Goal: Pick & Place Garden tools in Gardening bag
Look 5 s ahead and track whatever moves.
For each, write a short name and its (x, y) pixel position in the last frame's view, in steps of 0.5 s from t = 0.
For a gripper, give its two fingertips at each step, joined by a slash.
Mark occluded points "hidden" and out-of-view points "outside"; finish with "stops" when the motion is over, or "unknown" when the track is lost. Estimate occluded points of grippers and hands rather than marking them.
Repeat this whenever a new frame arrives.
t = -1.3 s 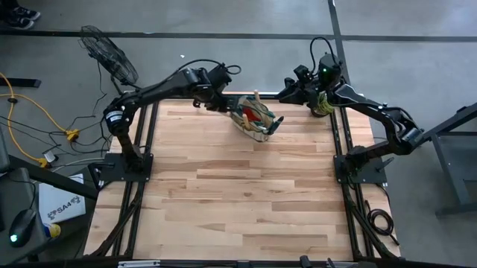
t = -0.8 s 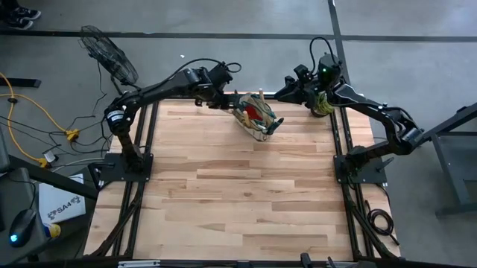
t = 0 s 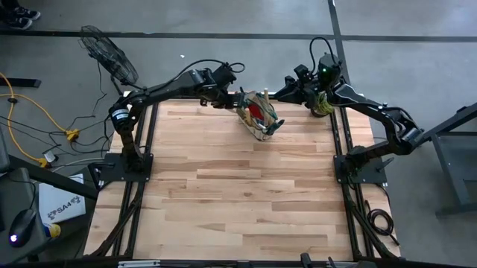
robot's left gripper: (230, 107)/(232, 107) (236, 101)/(239, 101) (238, 99)/(241, 99) (238, 98)/(241, 98) (238, 97)/(242, 97) (238, 93)/(246, 93) (236, 85)/(245, 88) (235, 100)/(242, 107) (227, 110)/(231, 117) (206, 118)/(207, 125) (193, 121)/(195, 128)
robot's right gripper: (278, 99)/(274, 96) (278, 99)/(274, 96) (278, 99)/(274, 96) (278, 99)/(274, 96) (278, 99)/(274, 96) (278, 99)/(274, 96) (284, 97)/(280, 93) (292, 115)/(292, 110) (292, 129)/(291, 124) (288, 131)/(288, 127) (297, 137)/(295, 132)

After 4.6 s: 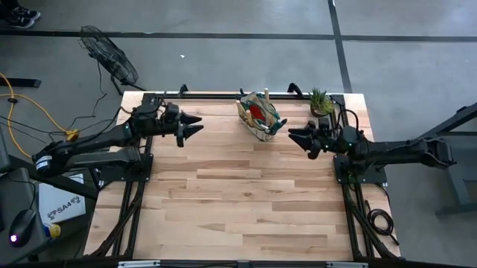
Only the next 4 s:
robot's left gripper: (203, 119)/(204, 126) (192, 123)/(193, 130) (183, 124)/(184, 130) (182, 122)/(183, 128) (185, 125)/(187, 130) (184, 124)/(187, 129) (184, 129)/(187, 133) stops
robot's right gripper: (288, 133)/(288, 129) (299, 137)/(297, 132) (303, 137)/(301, 132) stops

